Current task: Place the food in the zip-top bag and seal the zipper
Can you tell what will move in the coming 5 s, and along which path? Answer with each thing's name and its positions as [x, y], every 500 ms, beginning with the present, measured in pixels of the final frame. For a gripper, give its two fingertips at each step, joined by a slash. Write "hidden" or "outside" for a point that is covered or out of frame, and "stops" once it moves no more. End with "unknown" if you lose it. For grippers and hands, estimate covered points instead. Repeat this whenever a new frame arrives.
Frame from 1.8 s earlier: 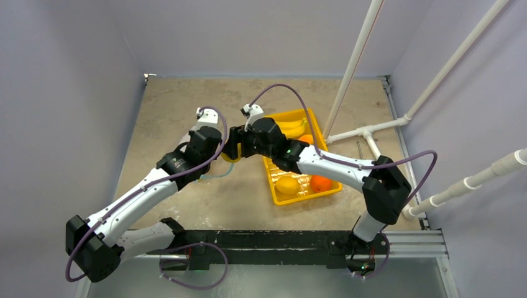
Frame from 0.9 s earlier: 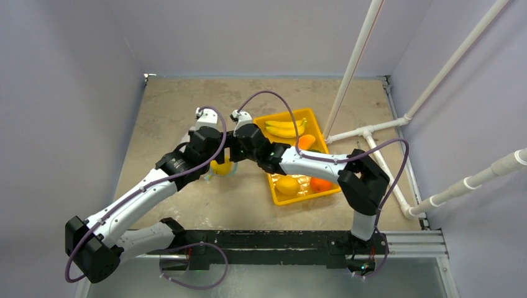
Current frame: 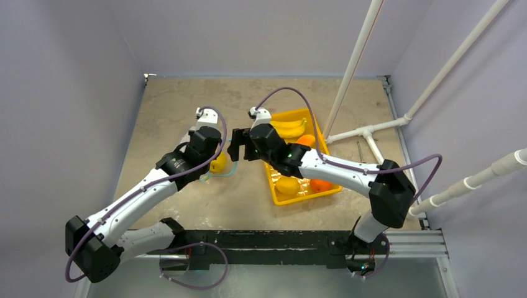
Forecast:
yellow lemon: [287, 186] [287, 186] [287, 186] [287, 184] hidden hidden hidden hidden [246, 149] [229, 156] [222, 159]
robot's right gripper: [229, 149]/[250, 146] [249, 162]/[272, 160] [265, 172]/[289, 175] [280, 180]/[303, 187] [277, 182]/[299, 189] [278, 178]/[296, 184] [277, 165]/[295, 171] [260, 146]/[279, 149] [236, 151]/[253, 152] [214, 156]/[231, 156] [208, 155]/[228, 155]

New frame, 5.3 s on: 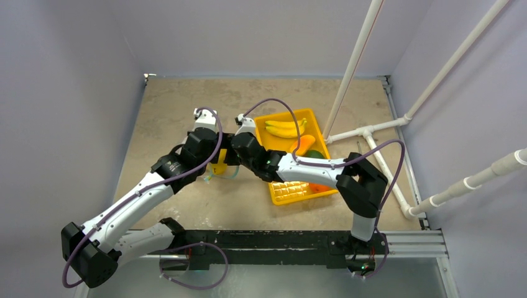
clear zip-top bag with blue zipper: [210, 158] [210, 158] [210, 158] [210, 158] [210, 158] [210, 158] [212, 158] [217, 159] [222, 161] [226, 165] [228, 163]
yellow lemon: [217, 165] [217, 165] [217, 165] [217, 165] [217, 164] [216, 162] [215, 161] [217, 162] [222, 165] [227, 170] [230, 170]
yellow lemon: [221, 161] [224, 168] [226, 172] [226, 172] [226, 172] [226, 171] [226, 169] [226, 169] [228, 173] [227, 179] [229, 179]
red fruit: hidden hidden hidden hidden hidden hidden [205, 145] [207, 148] [213, 152] [222, 154] [226, 153]
robot's left gripper: [207, 143]/[207, 143] [207, 144]/[207, 144] [207, 144]/[207, 144] [207, 144]/[207, 144] [207, 144]/[207, 144] [207, 144]/[207, 144] [205, 145]/[205, 145] [208, 150]/[208, 150] [217, 155]/[217, 155] [218, 152]/[218, 152] [224, 145]/[224, 145]
robot's right gripper: [207, 152]/[228, 153] [214, 156]/[234, 158] [213, 157]/[229, 158] [217, 158]/[231, 159] [224, 157]/[236, 158] [228, 154]/[234, 155] [229, 149]/[229, 149] [230, 142]/[230, 142] [234, 131]/[235, 131] [244, 143]/[256, 140] [258, 157]/[271, 153]

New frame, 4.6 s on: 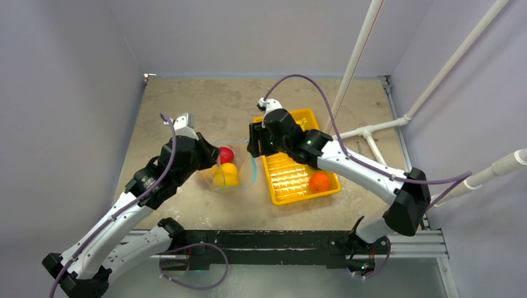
clear zip-top bag with blue zipper: [227, 166] [229, 162] [228, 161] [228, 159] [226, 158] [223, 158] [225, 155] [220, 154] [215, 162] [225, 165] [227, 160]
yellow lemon: [228, 172] [231, 170] [231, 168] [234, 164] [231, 165] [227, 167] [233, 159] [226, 158] [218, 169] [235, 171] [237, 163]
yellow lemon: [226, 180] [231, 179] [231, 179] [231, 174] [231, 174] [233, 175] [240, 165] [233, 166] [224, 177] [243, 176] [240, 174]
red fruit: [225, 155] [226, 152] [226, 151] [229, 147] [224, 150] [214, 158] [219, 167] [212, 161] hidden [224, 175] [223, 162]
pale orange peach: [211, 174] [211, 171] [211, 170] [214, 166] [212, 170] [212, 179] [238, 176] [227, 178] [208, 186] [231, 189] [227, 180]
robot's left gripper: [219, 149]/[219, 149] [225, 144]/[225, 144] [226, 141]/[226, 141] [225, 139]/[225, 139] [219, 142]/[219, 142] [215, 145]/[215, 145] [212, 147]/[212, 147] [206, 150]/[206, 150] [213, 149]/[213, 149] [214, 162]/[214, 162] [215, 145]/[215, 145]
robot's right gripper: [249, 147]/[262, 143] [258, 164]/[271, 160] [245, 184]/[256, 179] [234, 183]/[246, 180] [231, 172]/[244, 173] [232, 166]/[241, 169] [236, 154]/[236, 154] [232, 160]/[232, 160] [225, 154]/[225, 154] [228, 161]/[228, 161] [229, 151]/[229, 151]

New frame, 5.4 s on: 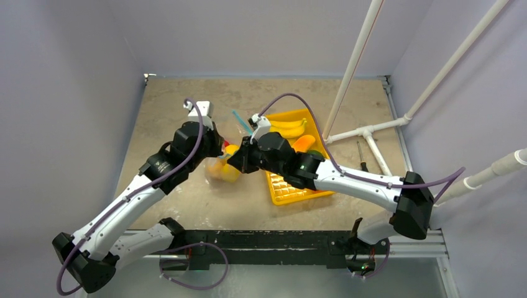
yellow lemon: [233, 154] [233, 157] [231, 156] [232, 158] [233, 161] [234, 164] stops
yellow lemon: [231, 172] [228, 174] [229, 174] [229, 175] [227, 178] [225, 180] stops
orange-yellow mango: [304, 145] [304, 145] [304, 145] [304, 145] [302, 147] [301, 148] [301, 148] [301, 148] [296, 137] [279, 137] [259, 143]
robot's right gripper: [229, 160]/[229, 160] [228, 167]/[230, 167] [235, 162]/[248, 161] [262, 144]/[279, 147] [281, 132]/[303, 140] [291, 135]/[311, 143] [292, 142]/[310, 148] [292, 144]/[305, 148] [290, 132]/[304, 136] [270, 125]/[284, 124] [255, 148]/[265, 139]

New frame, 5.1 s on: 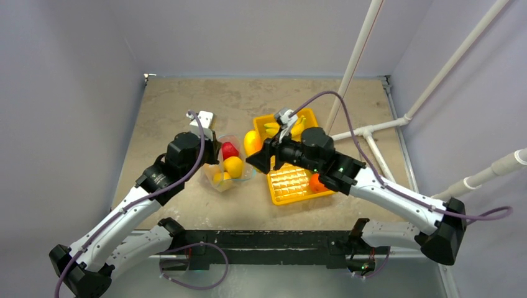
orange-yellow mango: [253, 144] [232, 166] [227, 161] [229, 155] [231, 164] [231, 166] [231, 166] [231, 166] [232, 167] [233, 169] [235, 171]
robot's left gripper: [221, 143]/[221, 143] [223, 144]/[223, 144] [223, 144]/[223, 144] [223, 144]/[223, 144] [221, 143]/[221, 143] [222, 143]/[222, 143] [222, 144]/[222, 144] [222, 144]/[222, 144] [225, 146]/[225, 146] [230, 149]/[230, 149] [232, 150]/[232, 150]
robot's right gripper: [247, 158]/[257, 148] [226, 178]/[236, 168] [221, 170]/[234, 164] [221, 158]/[235, 156] [219, 151]/[239, 150] [245, 138]/[267, 140] [280, 154]/[303, 162] [293, 157]/[315, 167] [296, 159]/[319, 169] [300, 163]/[322, 172] [302, 164]/[322, 173]

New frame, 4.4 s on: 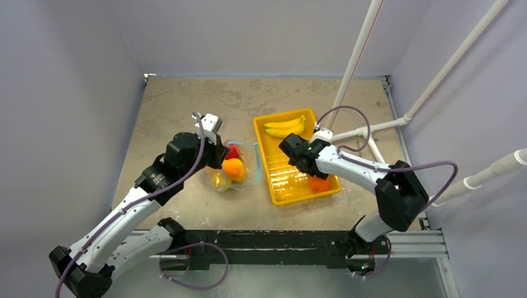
dark green avocado: hidden hidden hidden hidden hidden hidden [269, 130] [253, 141] [242, 158] [239, 172] [239, 180]
round orange: [320, 183] [312, 188] [306, 179] [308, 180] [308, 181] [309, 183] [309, 183] [309, 183] hidden hidden hidden
robot's right gripper: [300, 162]/[322, 171] [302, 165]/[323, 174] [301, 157]/[320, 167] [304, 156]/[317, 162] [291, 151]/[306, 158] [272, 143]/[288, 148] [265, 129]/[283, 130] [240, 159]/[256, 150] [233, 172]/[249, 162] [227, 170]/[250, 158] [239, 163]/[260, 157]

